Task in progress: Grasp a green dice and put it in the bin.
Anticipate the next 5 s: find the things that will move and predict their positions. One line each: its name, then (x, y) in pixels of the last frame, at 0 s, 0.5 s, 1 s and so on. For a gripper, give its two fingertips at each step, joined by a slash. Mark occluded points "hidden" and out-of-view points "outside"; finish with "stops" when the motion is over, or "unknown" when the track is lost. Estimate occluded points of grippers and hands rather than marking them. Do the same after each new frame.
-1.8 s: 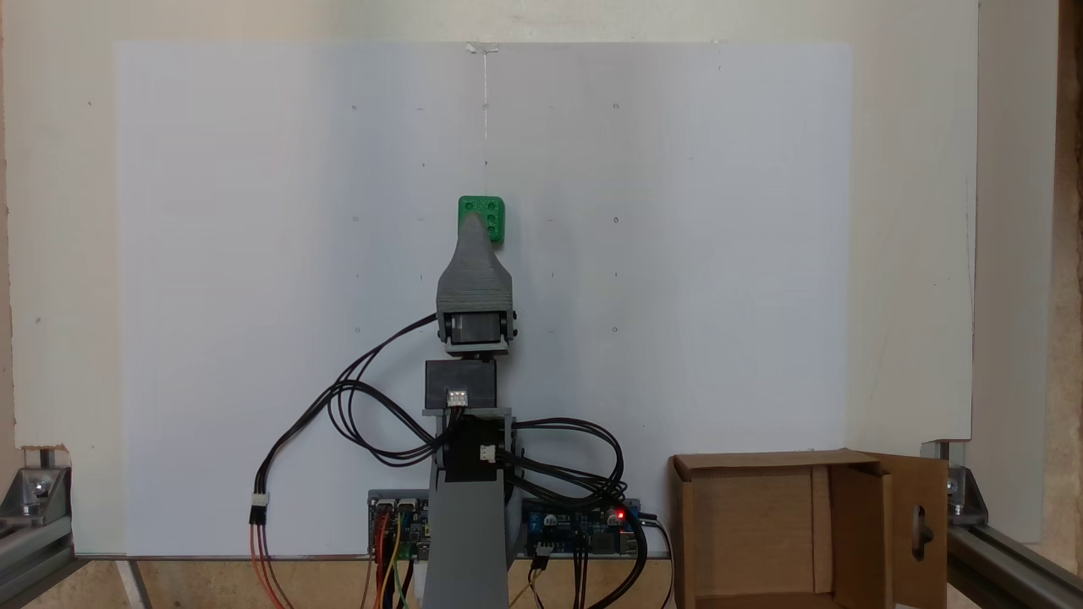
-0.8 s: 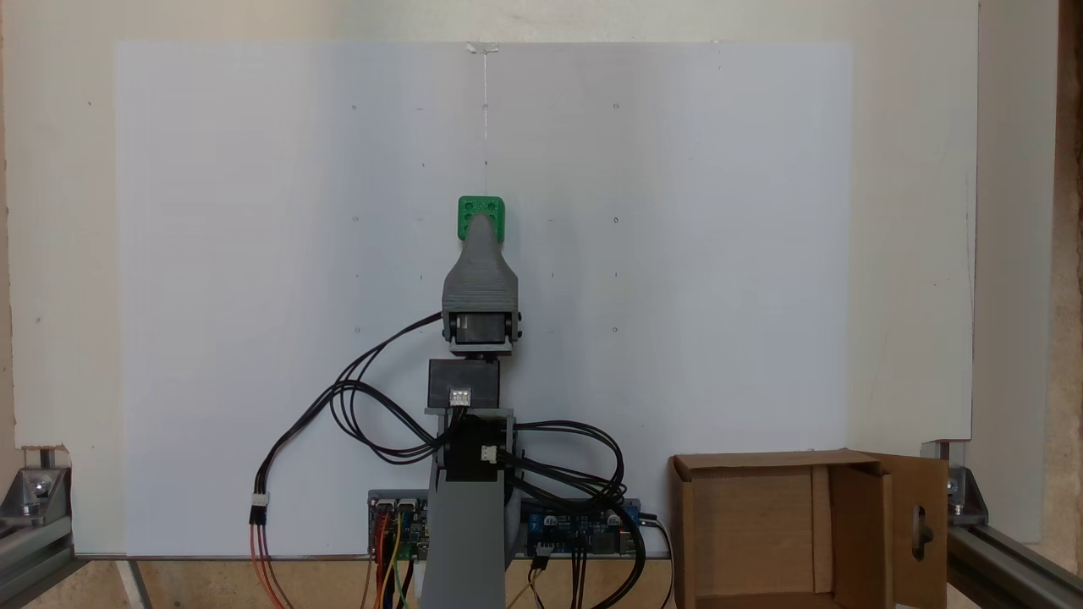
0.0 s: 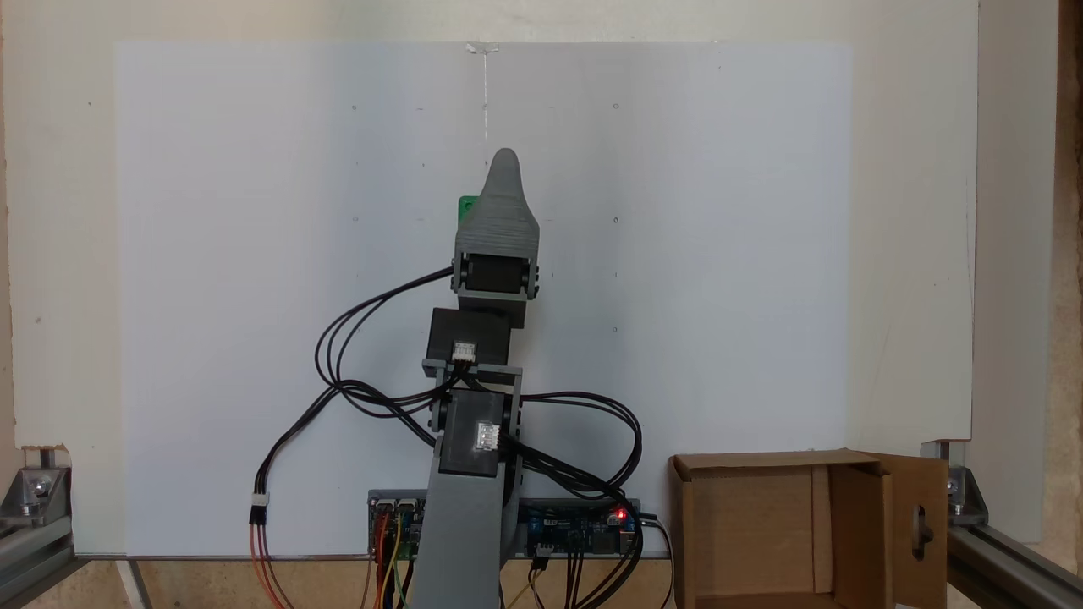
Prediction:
gripper: (503, 145)/(500, 174) (495, 177)/(486, 237) (493, 166)/(483, 241) (496, 135)/(486, 211) (492, 145)/(483, 219) (492, 148)/(484, 218) (485, 162)/(479, 229) (484, 157)/(478, 224) (482, 149)/(477, 214) (486, 147)/(481, 210) (493, 147)/(486, 209)

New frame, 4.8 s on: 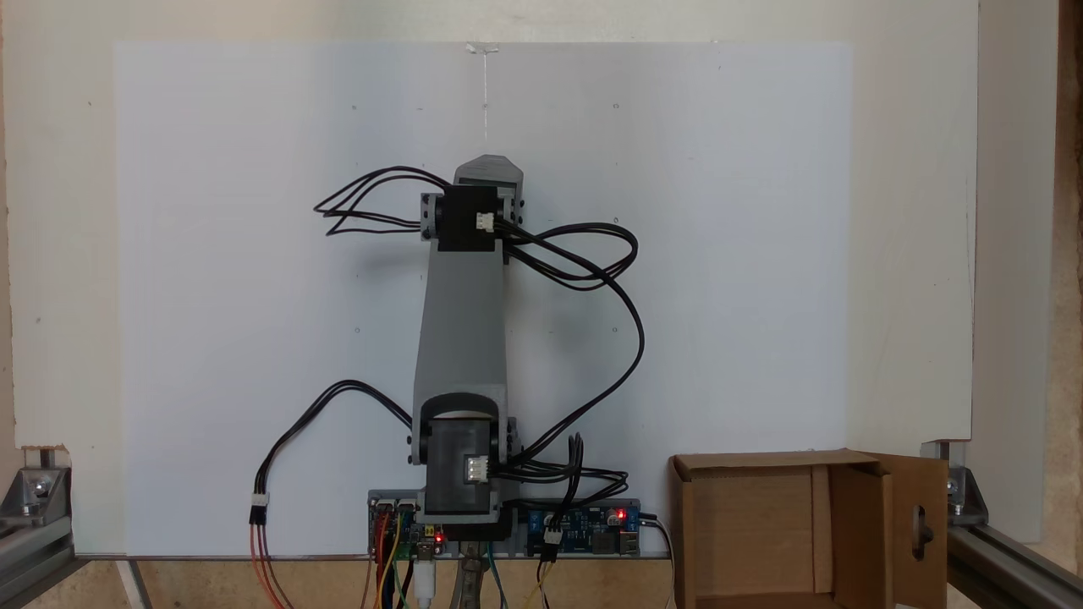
green dice: hidden hidden hidden hidden hidden (787, 469) (793, 513) (785, 529) (777, 519) stops
gripper: (493, 145)/(487, 207) (492, 152)/(485, 210) (489, 177)/(485, 208) (488, 189)/(484, 221) (529, 183)/(518, 219) (752, 337)/(719, 357) (874, 562)/(835, 560) (899, 565)/(826, 564) (999, 404)/(901, 406) (581, 63)/(561, 130) (448, 108)/(455, 147)

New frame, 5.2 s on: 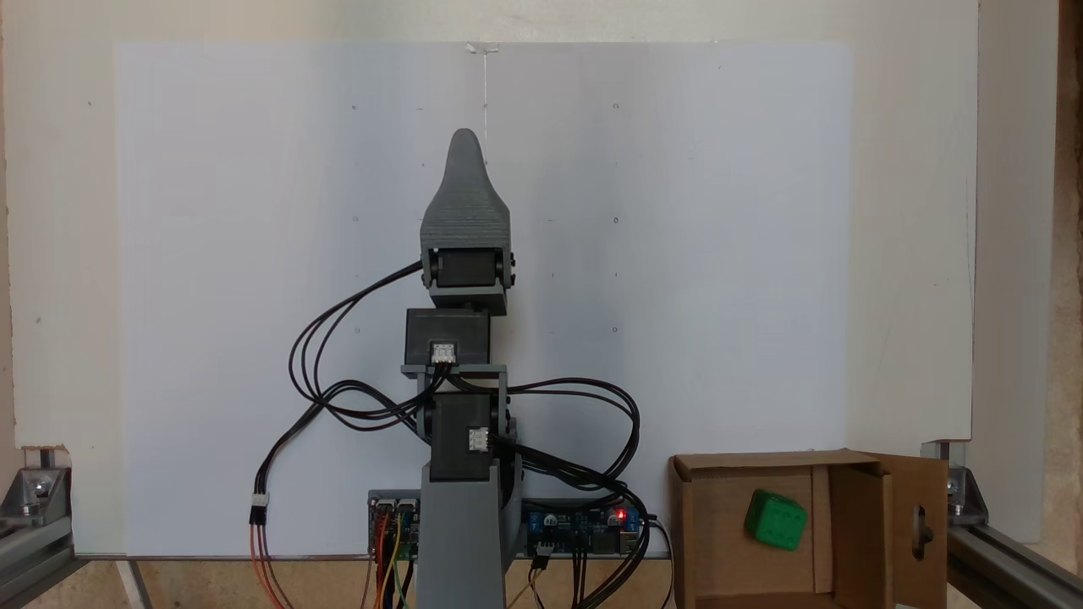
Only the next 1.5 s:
gripper: (458, 123)/(464, 151) (462, 169)/(468, 174) (465, 217)/(470, 210) (471, 234)/(475, 229)

